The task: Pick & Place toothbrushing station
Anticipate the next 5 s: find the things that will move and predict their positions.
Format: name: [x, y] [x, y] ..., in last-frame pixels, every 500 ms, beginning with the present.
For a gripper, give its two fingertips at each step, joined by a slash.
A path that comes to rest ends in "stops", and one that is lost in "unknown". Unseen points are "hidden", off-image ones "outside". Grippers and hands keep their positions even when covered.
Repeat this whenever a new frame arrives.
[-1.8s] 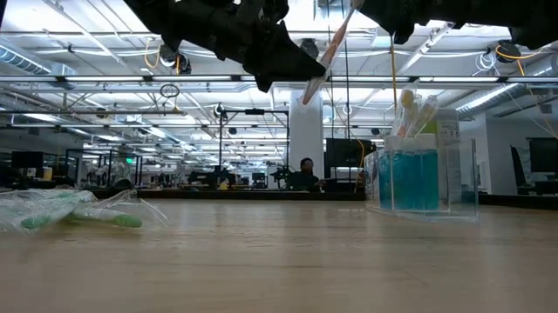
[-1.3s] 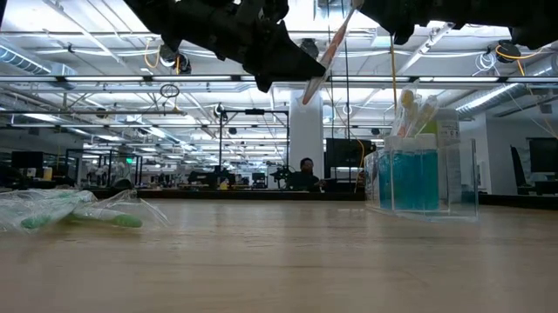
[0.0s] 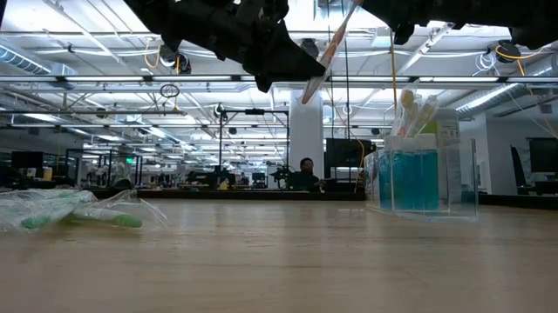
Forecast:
wrapped orange toothbrush: [331, 50] [331, 50] [331, 50] [331, 50] [332, 50] [340, 52] [357, 54] [376, 60] [390, 72] [400, 85] [400, 102]
robot's left gripper: [323, 74]/[323, 72] [323, 73]/[323, 72] [323, 74]/[323, 72] [320, 80]/[323, 72] [318, 87]/[323, 71] [302, 104]/[307, 88] [298, 106]/[299, 90] [296, 109]/[297, 94] [295, 110]/[297, 95] [295, 110]/[297, 96] [299, 105]/[302, 90]
robot's right gripper: outside outside outside outside outside outside outside [388, 0]/[387, 5] [405, 1]/[404, 6] [411, 27]/[411, 32] [405, 43]/[405, 47]

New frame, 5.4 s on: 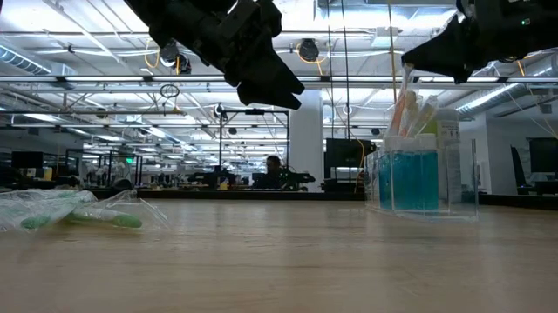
wrapped orange toothbrush: [398, 116] [399, 134] [402, 141] stops
wrapped green toothbrush: [35, 202] [35, 202] [35, 202] [35, 202] [35, 202] [35, 202] [35, 202] [34, 203] [31, 205] [38, 204] [76, 174]
wrapped green toothbrush: [52, 200] [52, 200] [52, 200] [52, 200] [52, 200] [52, 200] [52, 200] [53, 200] [54, 201] [74, 200] [88, 199]
robot's left gripper: [299, 105]/[302, 91] [301, 102]/[304, 88] [301, 103]/[304, 88] [301, 103]/[303, 89] [252, 103]/[252, 89] [149, 111]/[153, 92] [31, 144]/[59, 137] outside outside outside [1, 189]/[4, 190]
robot's right gripper: [402, 57]/[403, 61] [406, 90]/[407, 93] [406, 89]/[407, 93] [405, 58]/[405, 74] outside/[415, 4] outside outside outside stops

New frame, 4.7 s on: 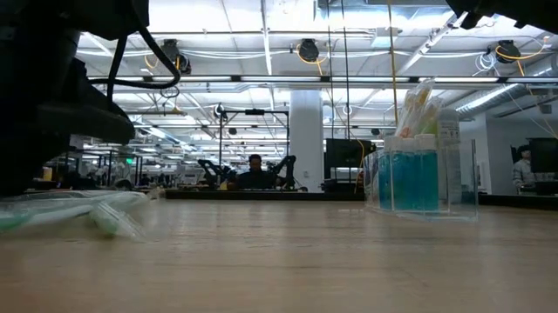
wrapped green toothbrush: [44, 203] [98, 155] [235, 36] [308, 27] [337, 45] [342, 52] [342, 52] [342, 52] [345, 53] [347, 54] [373, 51]
robot's left gripper: outside [37, 165]/[39, 165] [240, 36]/[240, 33] [298, 57]/[298, 56] [323, 90]/[324, 89] [323, 92]/[324, 91] [323, 92]/[323, 92] [323, 93]/[323, 92] [323, 93]/[324, 91] [323, 90]/[327, 81] [291, 107]/[295, 96]
robot's right gripper: outside outside outside outside/[392, 7] outside/[380, 19] outside/[363, 12] outside/[359, 6] outside/[360, 2] outside outside outside

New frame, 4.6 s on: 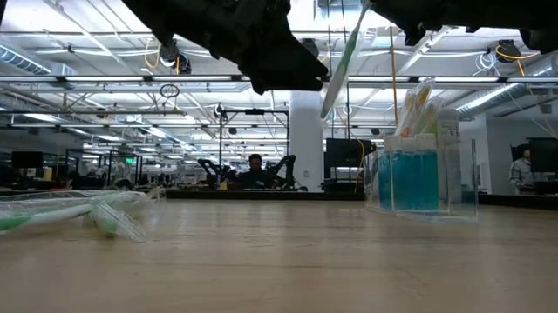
wrapped green toothbrush: [348, 54] [379, 50] [411, 47] [426, 61] [427, 81] [414, 101] [404, 122] [404, 133] stops
robot's left gripper: [321, 87]/[326, 74] [287, 113]/[290, 103] [280, 134]/[286, 124] stops
robot's right gripper: outside outside outside outside [418, 9]/[415, 14] [402, 35]/[401, 39] [390, 60]/[390, 63] [387, 67]/[386, 70] [387, 70]/[386, 73] [387, 66]/[386, 74] [390, 42]/[388, 55]

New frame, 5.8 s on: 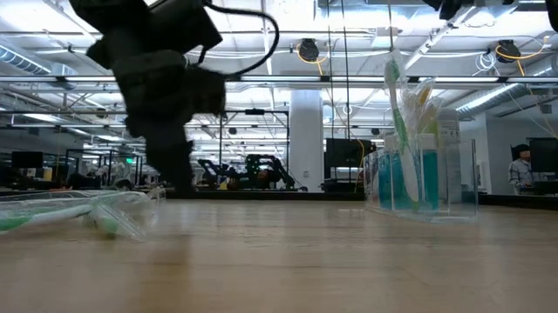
wrapped green toothbrush: [89, 199] [89, 199] [91, 202] [92, 203] [129, 204] [167, 206] [196, 207] stops
wrapped green toothbrush: [108, 220] [108, 220] [109, 221] [111, 221] [115, 220] [119, 219] [122, 218] stops
robot's left gripper: [195, 195]/[192, 177] [155, 182]/[173, 176] [127, 207]/[156, 205] [115, 220]/[139, 222] [134, 216]/[143, 217] [250, 152]/[256, 150] [251, 153]/[259, 150] [184, 177]/[203, 174] [166, 196]/[183, 195] [154, 222]/[170, 224] [153, 228]/[161, 229]

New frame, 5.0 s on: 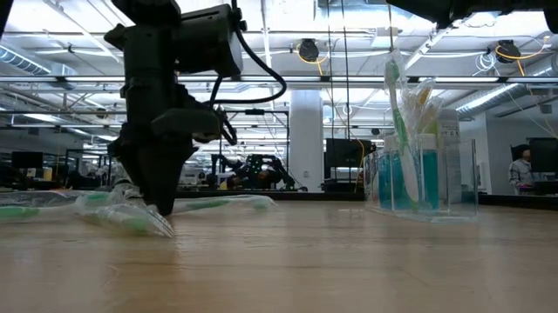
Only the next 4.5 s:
wrapped green toothbrush: [197, 206] [231, 171] [292, 42] [309, 6] [326, 33] [327, 34] [326, 35] [326, 36] [361, 30] [420, 20]
robot's left gripper: [153, 228]/[161, 229] [199, 188]/[200, 188] [270, 73]/[270, 72] [297, 34]/[297, 33] [313, 63]/[313, 62] [312, 67]/[313, 65] [312, 67]/[313, 64] [311, 68]/[316, 57] [299, 46]/[303, 19] [274, 73]/[275, 54]
robot's right gripper: outside outside [386, 6]/[388, 13] outside outside outside outside outside outside outside

